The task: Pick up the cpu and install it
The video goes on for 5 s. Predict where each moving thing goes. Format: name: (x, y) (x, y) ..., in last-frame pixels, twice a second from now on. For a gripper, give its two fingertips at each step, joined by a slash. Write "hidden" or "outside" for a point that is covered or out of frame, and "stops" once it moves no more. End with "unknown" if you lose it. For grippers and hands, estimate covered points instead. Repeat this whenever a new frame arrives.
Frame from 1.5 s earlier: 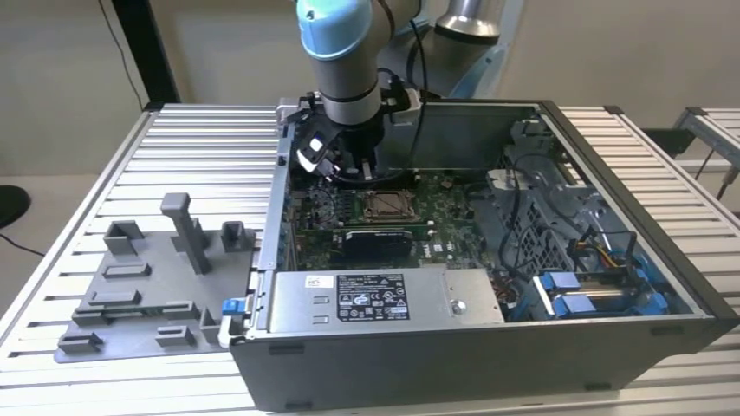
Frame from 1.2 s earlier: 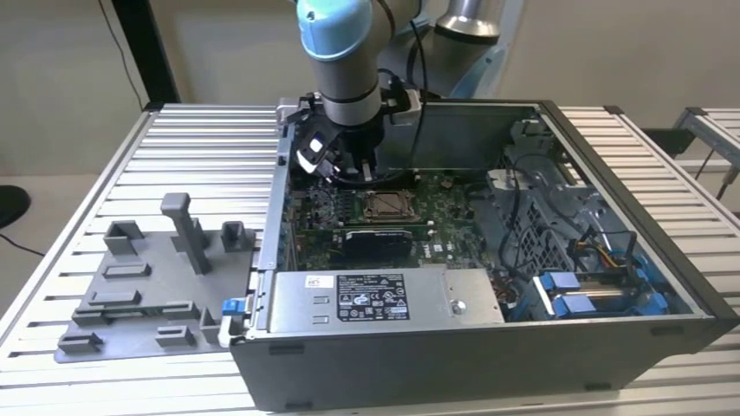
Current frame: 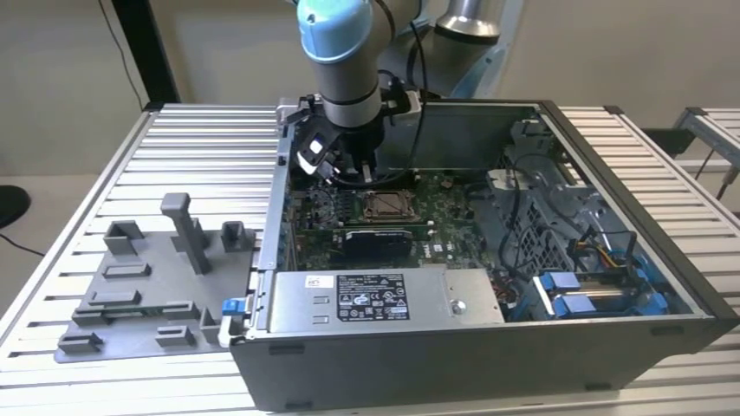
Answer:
gripper: (368, 185)/(368, 185) (369, 185)/(369, 185) (370, 186)/(370, 186) (372, 187)/(372, 187) (374, 188)/(374, 188) (376, 189)/(376, 189) (379, 189)/(379, 189) (381, 190)/(381, 190) stops

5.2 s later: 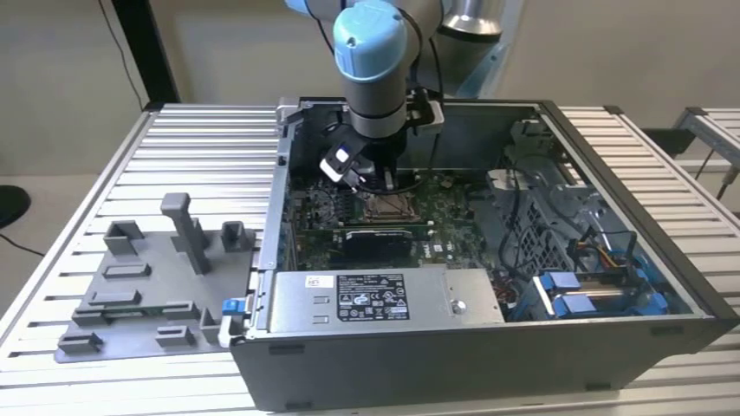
gripper: (386, 187)/(386, 187) (387, 179)/(387, 179) (388, 170)/(388, 170) (388, 173)/(388, 173) (388, 178)/(388, 178) (388, 178)/(388, 178) (388, 178)/(388, 178) (389, 176)/(389, 176) (390, 176)/(390, 176) (390, 184)/(390, 184) (391, 190)/(391, 190)

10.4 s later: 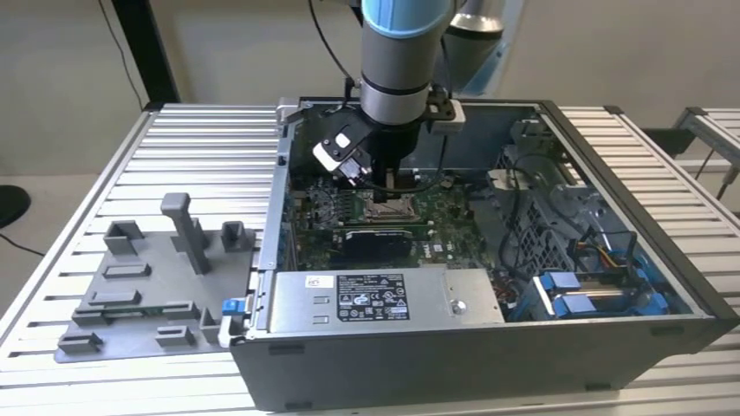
metal CPU socket lever: (379, 192) (378, 193) (376, 195) (375, 196) (374, 197) (372, 199) (371, 200) (369, 202) stops
gripper: (380, 201)/(380, 201) (377, 203)/(377, 203) (376, 205)/(376, 205) (373, 207)/(373, 207) (370, 208)/(370, 208) (369, 210)/(369, 210) (367, 210)/(367, 210) (365, 211)/(365, 211) stops

